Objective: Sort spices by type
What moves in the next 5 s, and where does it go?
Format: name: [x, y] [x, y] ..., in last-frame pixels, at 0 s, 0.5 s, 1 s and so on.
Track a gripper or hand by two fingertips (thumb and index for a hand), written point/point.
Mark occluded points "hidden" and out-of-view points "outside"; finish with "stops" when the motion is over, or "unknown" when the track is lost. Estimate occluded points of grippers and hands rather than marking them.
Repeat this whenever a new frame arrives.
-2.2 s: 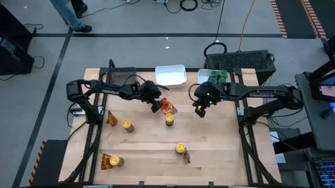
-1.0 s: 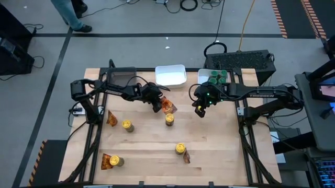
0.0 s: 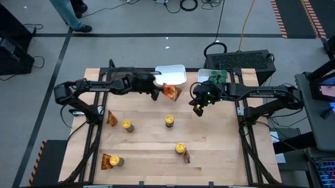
orange spice packet: [171, 92] [169, 77] [167, 69] [166, 69] [166, 69] [167, 69] [167, 69] [167, 71] [166, 72] [165, 80] [174, 113]
human hand: outside outside outside outside outside outside [80, 11]/[78, 16] [56, 46]/[52, 50] [46, 86]/[38, 90] outside outside
robot's left gripper: [163, 89]/[163, 89] [160, 73]/[160, 73] [159, 72]/[159, 72] [159, 73]/[159, 73] [159, 74]/[159, 74] [160, 76]/[160, 76] [160, 77]/[160, 77] [160, 78]/[160, 78] [161, 80]/[163, 83] [161, 86]/[162, 91] [150, 86]/[152, 91]
robot's right gripper: [189, 104]/[189, 104] [179, 93]/[179, 92] [175, 82]/[177, 77] [168, 83]/[171, 75] [169, 78]/[173, 72] [170, 76]/[174, 71] [172, 74]/[172, 73] [171, 76]/[171, 76] [171, 77]/[171, 77] [169, 85]/[169, 85] [170, 85]/[170, 85]

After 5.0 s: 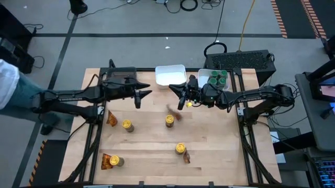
orange spice packet: [174, 113] [186, 118] [186, 118] [186, 118] [186, 118] [187, 118] [187, 117] [187, 116] stops
robot's left gripper: [150, 86]/[152, 91] [150, 90]/[151, 95] [154, 90]/[155, 96] stops
robot's right gripper: [170, 85]/[170, 85] [183, 98]/[183, 98] [189, 110]/[191, 107] [182, 117]/[186, 111] [183, 113]/[187, 107] [186, 117]/[189, 111] [188, 116]/[190, 113] [185, 113]/[185, 113] [190, 114]/[190, 114] [185, 124]/[186, 117] [187, 124]/[189, 118]

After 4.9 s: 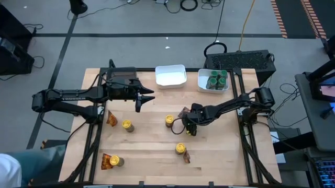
orange spice packet: [187, 115] [187, 111] [187, 107] [182, 97] [180, 92] [180, 94] [178, 95] [176, 94] [175, 91] [173, 85] [168, 72]
human hand: outside outside outside [15, 154]/[13, 161] [19, 149]/[18, 155] [18, 149]/[16, 155] [14, 152]/[12, 159] outside outside outside outside
robot's left gripper: [155, 92]/[155, 98] [154, 92]/[155, 98] [155, 92]/[155, 97] [158, 89]/[160, 90] [169, 92]/[171, 93] [172, 91]/[174, 92] [172, 94]/[174, 95] [172, 93]/[174, 94] [173, 94]/[173, 94] [172, 88]/[172, 88] [164, 71]/[164, 71]
robot's right gripper: [187, 124]/[189, 117] [188, 122]/[189, 119] [189, 116]/[189, 116] [182, 99]/[182, 99] [180, 96]/[180, 96] [182, 97]/[182, 97] [179, 99]/[179, 99] [176, 98]/[176, 98] [176, 99]/[176, 98] [177, 101]/[179, 93] [195, 92]/[199, 83]

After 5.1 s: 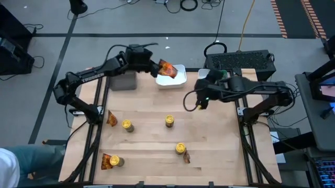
orange spice packet: [167, 69] [165, 69] [168, 69] [167, 69] [165, 70] [164, 71] [163, 72] stops
human hand: outside outside outside outside outside [125, 173]/[139, 172] [126, 173]/[141, 171] [125, 173]/[142, 170] [125, 174]/[147, 166] [127, 176]/[148, 168] outside
robot's left gripper: [163, 68]/[163, 68] [164, 69]/[164, 69] [167, 65]/[167, 65] [166, 66]/[166, 66] [164, 66]/[164, 66] [164, 67]/[164, 67] [164, 67]/[164, 69] [164, 65]/[164, 70] [164, 62]/[165, 67] [166, 61]/[167, 67] [149, 85]/[149, 91]
robot's right gripper: [197, 90]/[201, 80] [203, 86]/[209, 76] [207, 90]/[212, 82] [204, 92]/[209, 84] [203, 92]/[209, 84] [203, 92]/[209, 84] [203, 92]/[209, 84] [203, 92]/[209, 84] [203, 92]/[209, 84] [203, 92]/[209, 84] [198, 95]/[202, 86]

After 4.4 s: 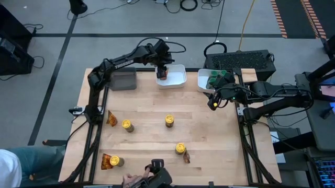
orange spice packet: [111, 119] [111, 119] [111, 119] [111, 119] [111, 119] [111, 119] [111, 119] [112, 119] [115, 119] [125, 103] [152, 83]
robot's left gripper: [166, 63]/[167, 68] [155, 78]/[155, 84] [125, 99]/[129, 104] [111, 110]/[116, 114] [106, 113]/[111, 116] [106, 115]/[111, 118] [108, 115]/[113, 119] [109, 117]/[112, 119] [112, 118]/[112, 118] [121, 102]/[121, 102] [148, 77]/[148, 77]
robot's right gripper: [203, 92]/[209, 84] [199, 94]/[204, 85] [190, 98]/[194, 88] [178, 104]/[180, 94] [178, 103]/[180, 94] [178, 103]/[180, 94] [178, 103]/[180, 94] [178, 103]/[180, 94] [178, 103]/[180, 94] [178, 102]/[180, 92] [178, 99]/[181, 90]

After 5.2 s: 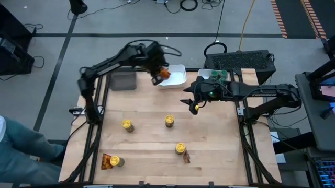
orange spice packet: [163, 75] [168, 73] [173, 70] [168, 74] [166, 77] [164, 78] stops
robot's left gripper: [160, 72]/[160, 72] [172, 67]/[172, 67] [172, 67]/[172, 67] [167, 72]/[167, 72] [165, 74]/[165, 74] [163, 77]/[163, 77] [163, 76]/[164, 77] [163, 75]/[164, 78] [162, 70]/[163, 73] [155, 73]/[156, 77] [141, 98]/[141, 103]
robot's right gripper: [180, 100]/[183, 91] [188, 92]/[193, 84] [190, 89]/[195, 82] [190, 89]/[194, 81] [189, 89]/[194, 81] [189, 89]/[194, 82] [189, 89]/[194, 82] [189, 89]/[194, 82] [190, 90]/[195, 82] [189, 92]/[194, 84] [182, 96]/[185, 87]

